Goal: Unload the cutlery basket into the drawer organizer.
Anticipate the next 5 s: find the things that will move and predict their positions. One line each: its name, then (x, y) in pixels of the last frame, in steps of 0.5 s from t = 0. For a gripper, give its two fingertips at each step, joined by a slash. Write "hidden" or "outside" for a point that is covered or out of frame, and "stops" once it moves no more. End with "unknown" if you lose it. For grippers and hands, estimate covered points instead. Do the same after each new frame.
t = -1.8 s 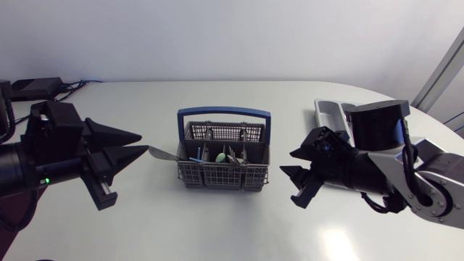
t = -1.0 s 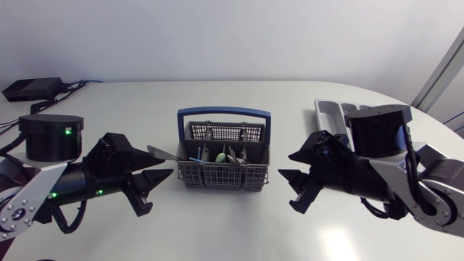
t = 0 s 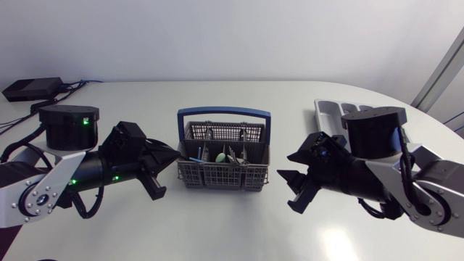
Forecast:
silver table knife: (175, 154) (175, 154) (176, 155) (176, 158) (176, 159) (180, 151) (184, 131) (165, 99) (184, 106) (226, 140) (240, 149)
robot's left gripper: (179, 151)/(184, 157) (180, 148)/(180, 148) (156, 154)/(165, 165) (159, 156)/(170, 174) (170, 147)/(178, 159) (181, 150)/(182, 151) (194, 124)/(194, 124) (173, 92)/(173, 92) (187, 95)/(187, 95) (237, 143)/(237, 143) (255, 146)/(255, 146)
robot's right gripper: (277, 173)/(288, 159) (277, 175)/(288, 161) (278, 179)/(288, 165) (275, 182)/(286, 167) (273, 186)/(283, 171) (273, 186)/(283, 171) (273, 184)/(283, 170) (277, 178)/(288, 164) (277, 176)/(290, 157) (264, 195)/(273, 171) (248, 212)/(255, 184)

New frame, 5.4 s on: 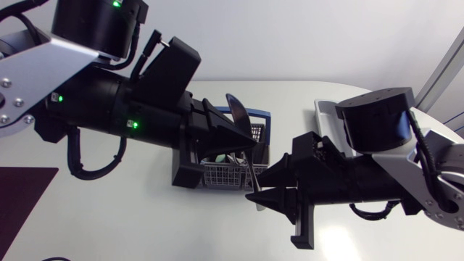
silver table knife: (246, 152) (250, 149) (281, 132) (340, 111) (384, 109) (403, 114) (400, 125) (389, 138) (389, 138) (389, 138) hidden
blue chopstick: hidden hidden hidden (203, 164) (203, 164) (203, 164) (203, 164) (203, 164) (203, 164) (203, 164) (204, 153)
robot's left gripper: (257, 145)/(257, 145) (255, 142)/(259, 149) (226, 118)/(239, 142) (170, 103)/(184, 122) (167, 126)/(179, 147) (166, 131)/(179, 153) (167, 141)/(179, 163) (170, 148)/(181, 173) (191, 147)/(200, 167) (196, 154)/(198, 159) (192, 151)/(193, 152)
robot's right gripper: (245, 199)/(248, 186) (245, 195)/(245, 193) (263, 177)/(264, 176) (335, 145)/(336, 145) (383, 133)/(383, 133) (397, 135)/(398, 136) (395, 145)/(396, 145) (390, 146)/(402, 147) (368, 144)/(389, 142) (356, 140)/(377, 136) (340, 141)/(361, 135)

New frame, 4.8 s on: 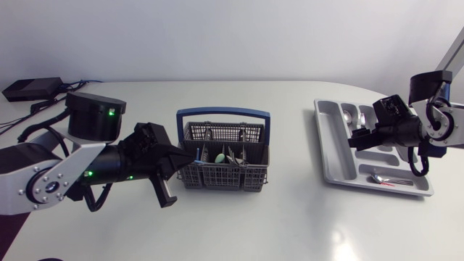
blue chopstick: (203, 164) (207, 138) (220, 139) (233, 140) (244, 143) (254, 148) (263, 152) (308, 137) (348, 122) (338, 136) (332, 153)
robot's left gripper: (195, 158)/(195, 159) (201, 127)/(202, 127) (192, 113)/(193, 114) (191, 91)/(192, 92) (238, 129)/(239, 130) (242, 132)/(243, 133) (227, 82)/(240, 105) (182, 68)/(198, 91) (174, 133)/(184, 162) (177, 139)/(187, 168) (193, 149)/(201, 176)
robot's right gripper: (350, 140)/(372, 135) (334, 151)/(354, 142) (315, 153)/(335, 136) (293, 172)/(311, 146) (261, 182)/(272, 160) (255, 174)/(257, 170) (258, 173)/(258, 172) (309, 143)/(310, 142) (344, 136)/(344, 136) (334, 146)/(334, 146) (332, 151)/(338, 152)

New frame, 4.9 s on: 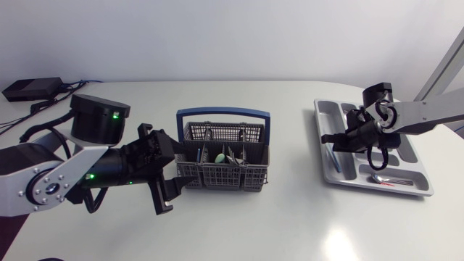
blue chopstick: (198, 162) (198, 162) (196, 155) (191, 148) (186, 119) (199, 127) (220, 146) (228, 144) (232, 148) (284, 134) (333, 133)
robot's left gripper: (190, 150)/(198, 178) (202, 146)/(208, 164) (206, 140)/(207, 141) (201, 128)/(201, 128) (184, 75)/(184, 76) (199, 85)/(200, 85) (223, 96)/(223, 96) (231, 96)/(231, 96) (227, 82)/(233, 85) (188, 37)/(203, 37) (196, 110)/(210, 128)
robot's right gripper: (333, 151)/(336, 152) (327, 148)/(341, 149) (317, 140)/(334, 139) (310, 141)/(328, 139) (297, 139)/(316, 131) (264, 159)/(282, 142) (238, 179)/(253, 159) (223, 163)/(232, 153) (227, 161)/(227, 160) (275, 150)/(276, 150) (336, 146)/(337, 146)

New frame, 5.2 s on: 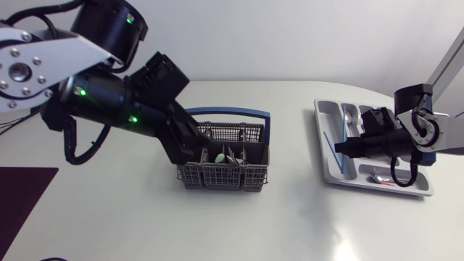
blue chopstick: (344, 140) (341, 144) (337, 152) (337, 152) (337, 152) (337, 152) (337, 152) (337, 152) hidden hidden hidden
small green spoon: (218, 164) (218, 164) (218, 164) (218, 164) (215, 158) (211, 148) (208, 125) (230, 134) (265, 167) (268, 176) (269, 181)
robot's left gripper: (198, 126)/(212, 146) (212, 150)/(222, 169) (217, 149)/(225, 163) (219, 151)/(225, 163) (219, 153)/(221, 155) (216, 142)/(216, 142) (199, 103)/(199, 103) (230, 120)/(231, 121) (266, 158)/(266, 158) (270, 167)/(270, 167) (265, 153)/(273, 167)
robot's right gripper: (338, 151)/(339, 151) (335, 153)/(337, 153) (329, 153)/(346, 154) (329, 151)/(349, 152) (331, 146)/(353, 146) (327, 145)/(352, 144) (317, 136)/(345, 126) (289, 167)/(311, 140) (262, 196)/(274, 163) (260, 186)/(264, 175) (259, 188)/(260, 186)

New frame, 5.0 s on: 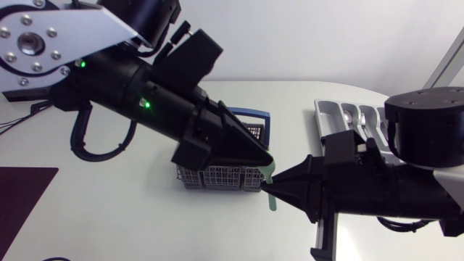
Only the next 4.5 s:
small green spoon: (269, 181) (318, 159) (369, 154) (397, 157) (389, 175) (388, 179) (388, 179) (388, 179) hidden hidden
robot's left gripper: (265, 153)/(273, 167) (237, 86)/(255, 101) (208, 133)/(219, 158) (205, 136)/(216, 161) (206, 136)/(217, 162) (204, 138)/(214, 165) (219, 141)/(224, 171) (229, 145)/(230, 168) (231, 152)/(230, 164) (230, 152)/(230, 160)
robot's right gripper: (259, 188)/(260, 186) (310, 166)/(311, 165) (370, 160)/(371, 159) (394, 167)/(395, 166) (399, 179)/(402, 177) (401, 184)/(418, 170) (376, 170)/(400, 154) (344, 172)/(365, 154) (335, 173)/(356, 154) (333, 176)/(354, 157)

